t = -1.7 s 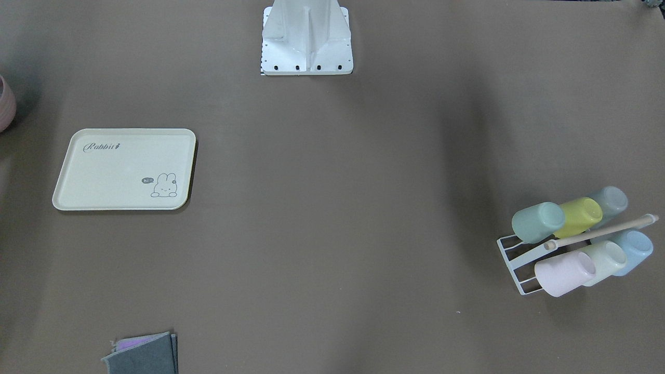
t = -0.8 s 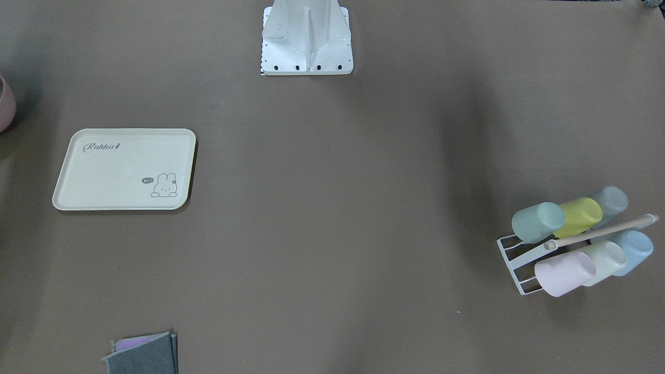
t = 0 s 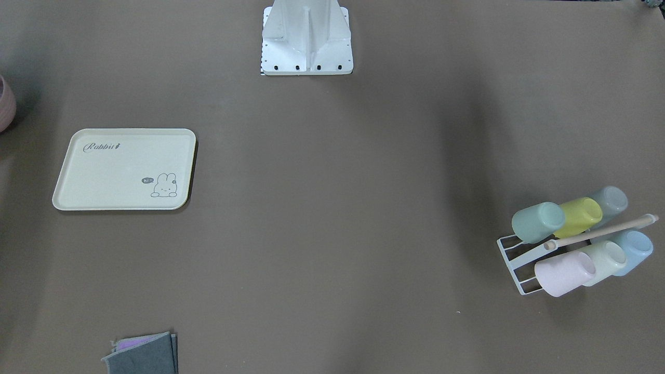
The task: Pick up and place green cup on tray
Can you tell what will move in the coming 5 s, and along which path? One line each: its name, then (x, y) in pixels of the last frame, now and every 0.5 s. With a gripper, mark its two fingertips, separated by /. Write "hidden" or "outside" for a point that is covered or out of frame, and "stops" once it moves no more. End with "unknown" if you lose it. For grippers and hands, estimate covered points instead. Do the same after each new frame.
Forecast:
robot's left gripper: outside outside outside outside outside outside outside/(659, 154) outside/(634, 159) outside/(621, 170) (616, 202)/(591, 180) (568, 209)/(573, 184)
robot's right gripper: outside outside outside outside outside outside (10, 159)/outside (38, 183)/outside (56, 190)/(20, 187) (68, 186)/(33, 184) (76, 183)/(45, 182)

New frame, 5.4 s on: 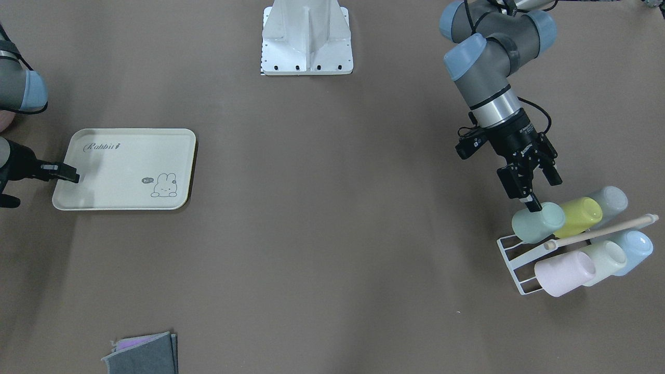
white rabbit tray: (125, 168) (125, 168) (124, 169) (121, 169) (146, 163) (186, 159) (260, 166) (282, 166) (304, 165) (312, 167) (307, 172)
robot's left gripper: (539, 209)/(558, 185) (526, 211)/(553, 187) (529, 215)/(557, 192) (522, 222)/(552, 200) (519, 227)/(550, 207) (519, 233)/(550, 215) (521, 236)/(552, 218) (521, 237)/(552, 220) (522, 239)/(548, 225) stops
robot's right gripper: (79, 180)/(51, 179) (73, 175)/(57, 174) (72, 174)/(59, 174) (67, 174)/(65, 174) (79, 169)/(77, 169) (118, 162)/(116, 163) (194, 172)/(192, 173) (239, 184)/(238, 184) (254, 178)/(252, 178) (249, 173)/(248, 173) (247, 175)/(246, 175)

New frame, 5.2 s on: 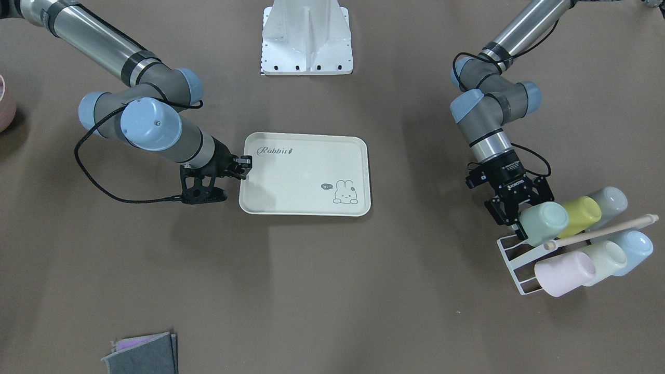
green cup: (542, 222) (549, 220) (555, 218) (562, 214) (563, 208) (561, 201) (559, 193) (550, 182) (505, 181) (458, 180) (409, 180)
robot's left gripper: (526, 238)/(550, 226) (529, 237)/(554, 226) (537, 235)/(562, 223) (543, 232)/(569, 221) (549, 224)/(577, 213) (550, 218)/(579, 207) (536, 212)/(563, 204) (522, 196)/(542, 196) (481, 193)/(491, 196) (439, 184)/(439, 187) (394, 185)/(386, 182)
robot's right gripper: (246, 177)/(245, 177) (246, 177)/(244, 177) (252, 175)/(239, 177) (250, 179)/(224, 182) (199, 205)/(166, 205) (107, 195)/(59, 194) outside outside outside outside outside

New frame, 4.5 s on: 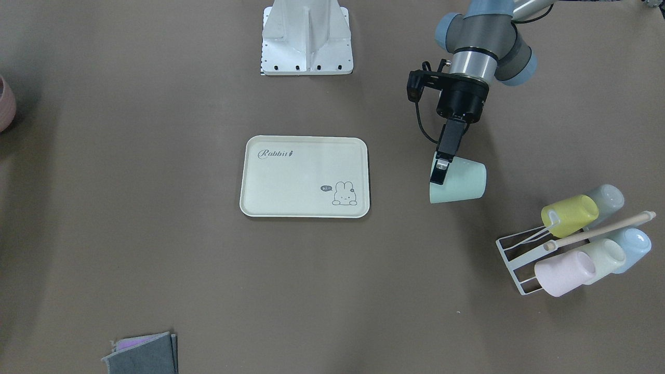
green cup: (457, 180) (408, 180) (364, 181) (331, 182) (317, 183) (306, 183) (298, 183) (294, 181) (293, 177) (294, 172) (295, 172)
robot's left gripper: (438, 184)/(437, 187) (393, 185)/(385, 182) (356, 188)/(344, 179) (330, 193)/(312, 179) (310, 198)/(292, 182) (303, 198)/(285, 181) (301, 197)/(284, 180) (295, 197)/(278, 179) (296, 188)/(280, 170) (295, 184)/(281, 165) (295, 182)/(281, 163)

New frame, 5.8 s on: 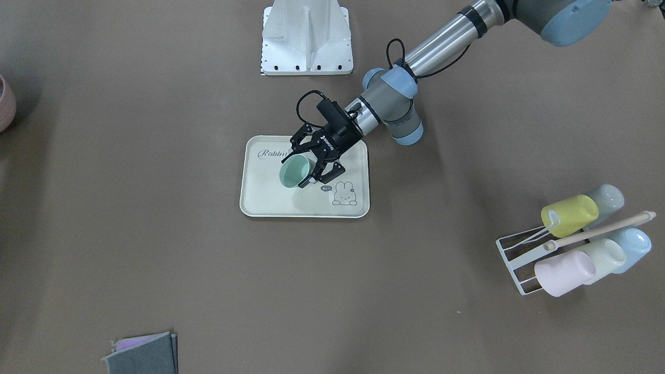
green cup: (297, 172) (306, 168) (311, 167) stops
robot's left gripper: (299, 184)/(285, 164) (311, 186)/(290, 158) (316, 182)/(295, 155) (319, 172)/(298, 144) (326, 176)/(301, 149) (365, 197)/(333, 174) (422, 219)/(385, 205) (473, 230)/(432, 214) (545, 236)/(494, 218) (618, 215)/(564, 200) outside/(663, 174)

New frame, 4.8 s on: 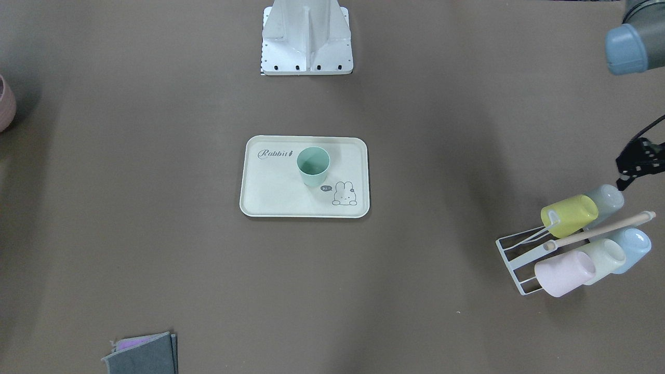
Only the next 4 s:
robot's left gripper: outside/(621, 186) outside outside outside outside stops

